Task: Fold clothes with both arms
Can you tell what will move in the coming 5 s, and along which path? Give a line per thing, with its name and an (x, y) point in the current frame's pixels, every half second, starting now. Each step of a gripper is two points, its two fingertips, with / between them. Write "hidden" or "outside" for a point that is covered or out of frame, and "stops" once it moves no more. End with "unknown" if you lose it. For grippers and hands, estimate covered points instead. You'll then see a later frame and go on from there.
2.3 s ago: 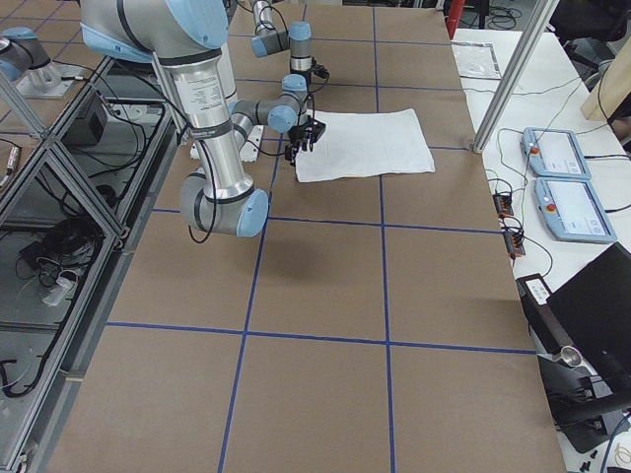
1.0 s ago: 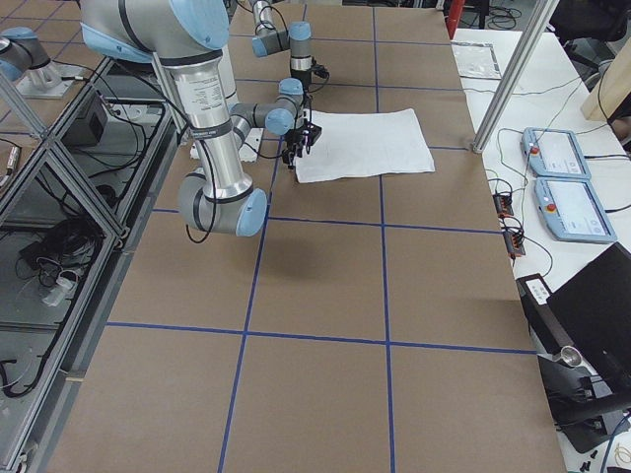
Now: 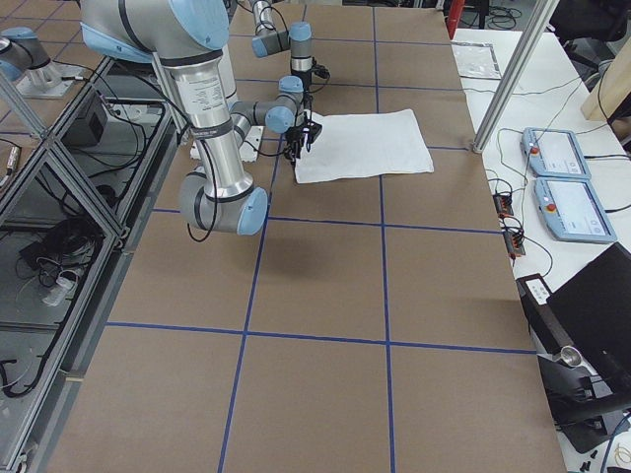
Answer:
white cloth: (362, 145) (361, 144) (360, 144) (348, 140) (328, 135) (334, 136) (343, 136) (352, 137) stops
robot's left gripper: (303, 117)/(304, 118) (303, 117)/(304, 117) (303, 112)/(303, 113) (295, 100)/(296, 100) (281, 82)/(282, 83) (305, 78)/(306, 78) (347, 87)/(347, 87) (362, 96)/(362, 96) (367, 94)/(370, 95) (371, 84)/(382, 88) (376, 75)/(386, 80)
robot's right gripper: (298, 158)/(292, 165) (297, 159)/(297, 159) (299, 147)/(298, 148) (288, 135)/(287, 136) (276, 120)/(275, 122) (315, 114)/(315, 115) (356, 116)/(355, 117) (370, 127)/(370, 128) (372, 128)/(369, 133) (375, 118)/(367, 134) (363, 126)/(356, 142)

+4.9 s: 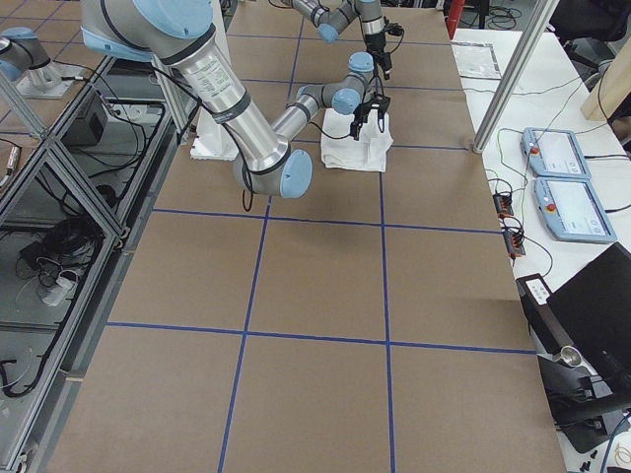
robot's left gripper: (376, 76)/(386, 81) (377, 73)/(387, 78) (376, 73)/(386, 78) (375, 74)/(384, 78) (387, 54)/(391, 61) (401, 10)/(398, 22) outside outside outside/(368, 0) outside outside
robot's right gripper: (364, 124)/(356, 140) (368, 135)/(364, 151) (390, 150)/(390, 166) (409, 160)/(411, 175) (423, 182)/(429, 199) (427, 252)/(442, 276) (398, 310)/(413, 341) (386, 311)/(398, 344) (380, 300)/(384, 335) (368, 310)/(368, 346) (356, 299)/(355, 335)

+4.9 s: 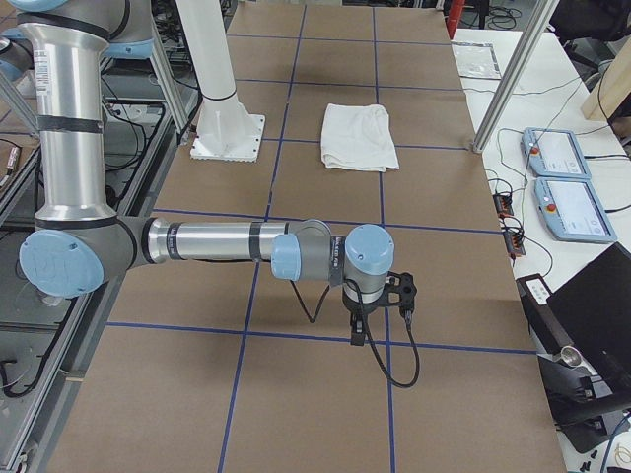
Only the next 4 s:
robot's right gripper: (358, 303)/(357, 339) (355, 289)/(350, 324) stops

